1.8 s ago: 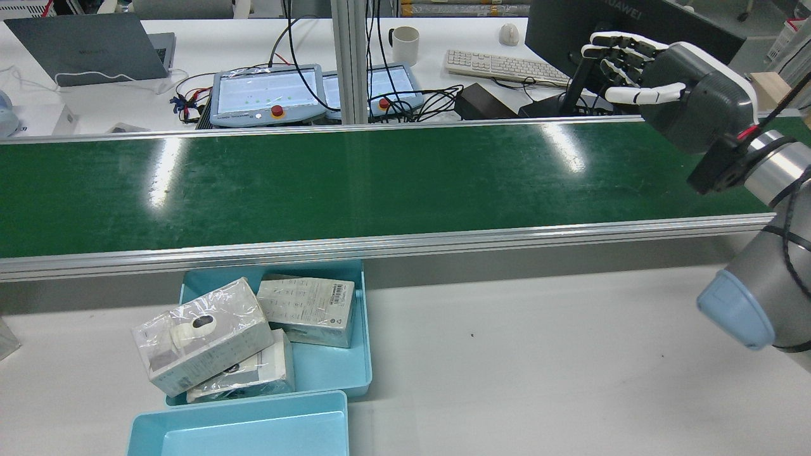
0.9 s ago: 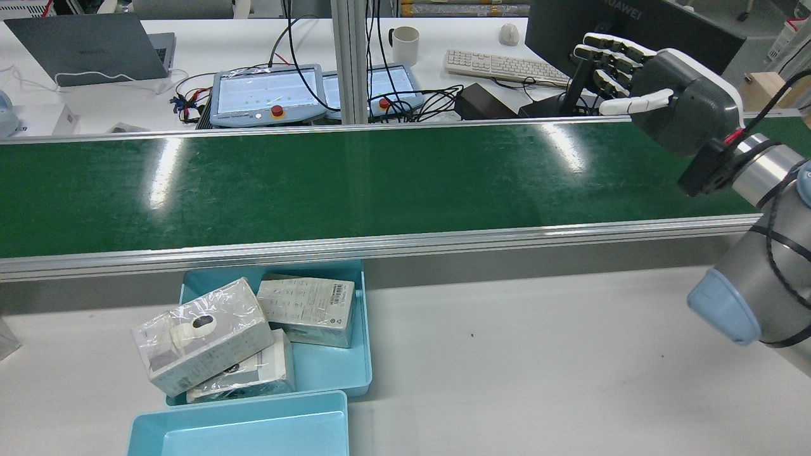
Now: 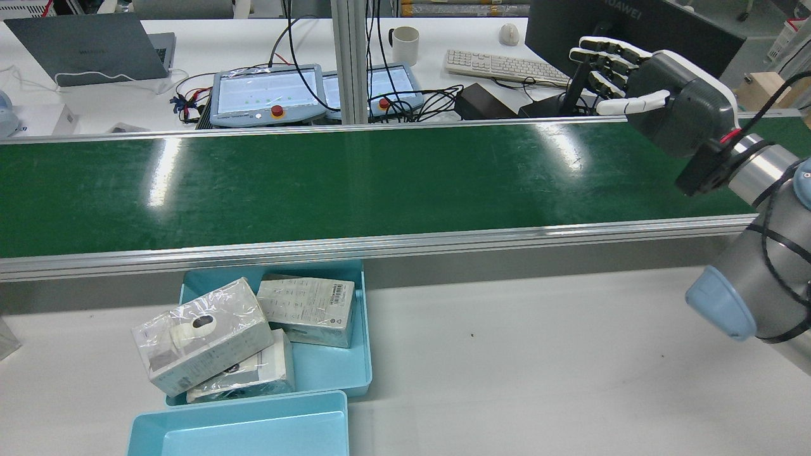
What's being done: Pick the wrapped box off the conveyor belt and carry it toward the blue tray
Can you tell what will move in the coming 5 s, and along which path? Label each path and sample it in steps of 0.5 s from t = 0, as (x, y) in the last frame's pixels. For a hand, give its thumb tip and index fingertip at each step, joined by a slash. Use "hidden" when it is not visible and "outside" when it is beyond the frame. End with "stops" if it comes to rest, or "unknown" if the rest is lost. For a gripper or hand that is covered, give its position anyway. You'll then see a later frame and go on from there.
five-fingered robot hand: (598, 109)/(579, 44) (605, 107)/(583, 42) (612, 106)/(587, 40) (618, 104)/(590, 38) stops

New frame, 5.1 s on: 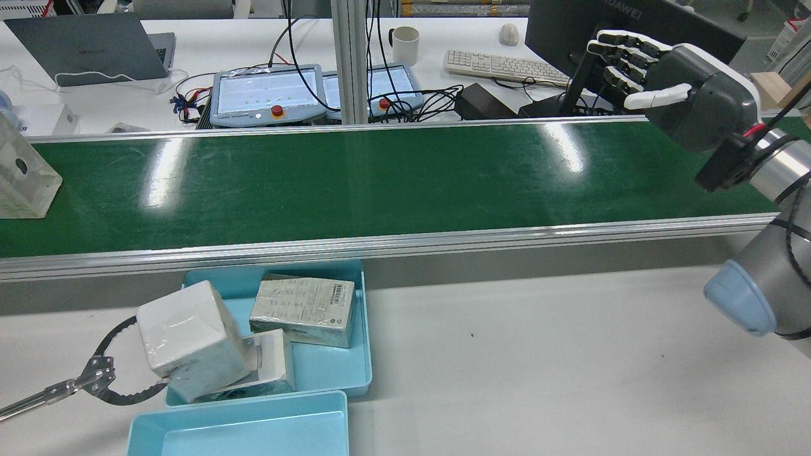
white wrapped box: (6, 166) (18, 164) (31, 162) (45, 161) (65, 159) (86, 158) (108, 156) (128, 156) (144, 155) (168, 154) (193, 152)
white wrapped box with product picture: (194, 339) (211, 349) (240, 356) (292, 351) (306, 351) stops
five-fingered robot hand: (625, 103)/(597, 38) (625, 103)/(597, 38) (626, 102)/(597, 38) (627, 102)/(598, 39) (624, 105)/(595, 42) (619, 107)/(591, 46) (609, 107)/(582, 50) (606, 105)/(579, 49) (611, 105)/(583, 48) stops

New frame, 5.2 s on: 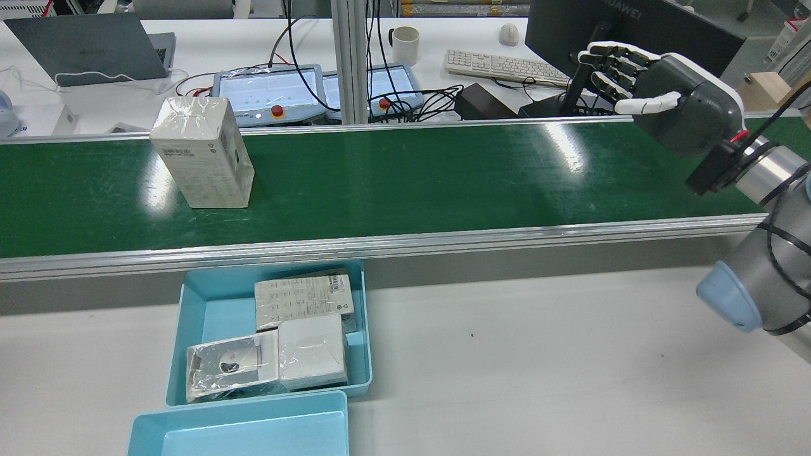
white wrapped box: (203, 152) (214, 152) (241, 151) (262, 150) (282, 149) (303, 148) (321, 147) (338, 146) (359, 145) (383, 145) (407, 144)

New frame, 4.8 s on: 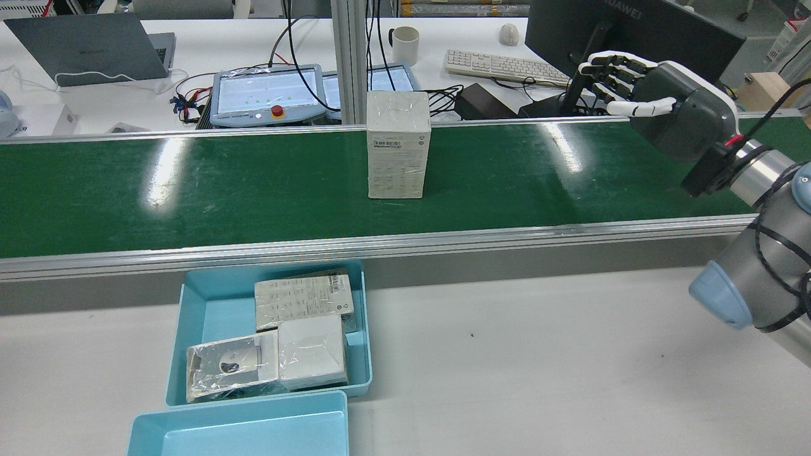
white wrapped box: (398, 144) (421, 143) (437, 142) (454, 141) (470, 141) (487, 140) (504, 139) (513, 138) (525, 137) (540, 128) (398, 183)
five-fingered robot hand: (608, 108)/(588, 58) (615, 103)/(593, 49) (618, 101)/(596, 46) (621, 99)/(598, 43) (623, 98)/(601, 39) (599, 120)/(567, 60) (574, 143)/(533, 81) (540, 141)/(508, 80) (533, 146)/(512, 82) (551, 135)/(534, 67) (404, 180)/(400, 107)

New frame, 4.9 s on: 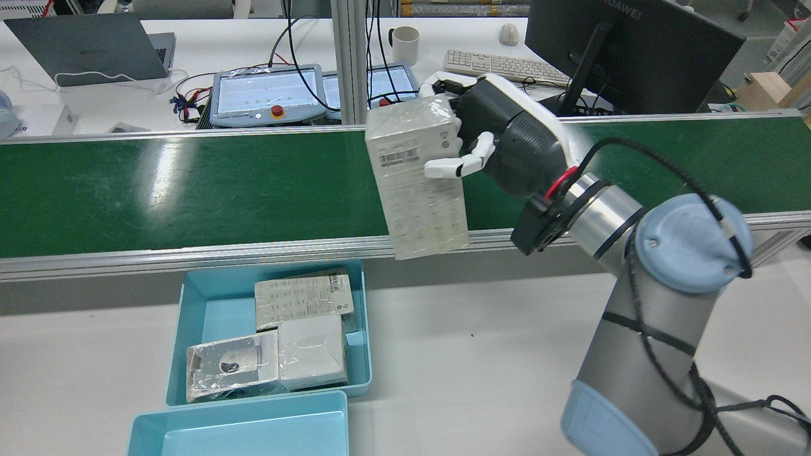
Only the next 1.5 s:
white wrapped box: (417, 176) (321, 213) (269, 237) (209, 291)
five-fingered robot hand: (426, 168)/(417, 96) (317, 225)/(330, 148) (260, 258)/(284, 177) (250, 263)/(257, 176)

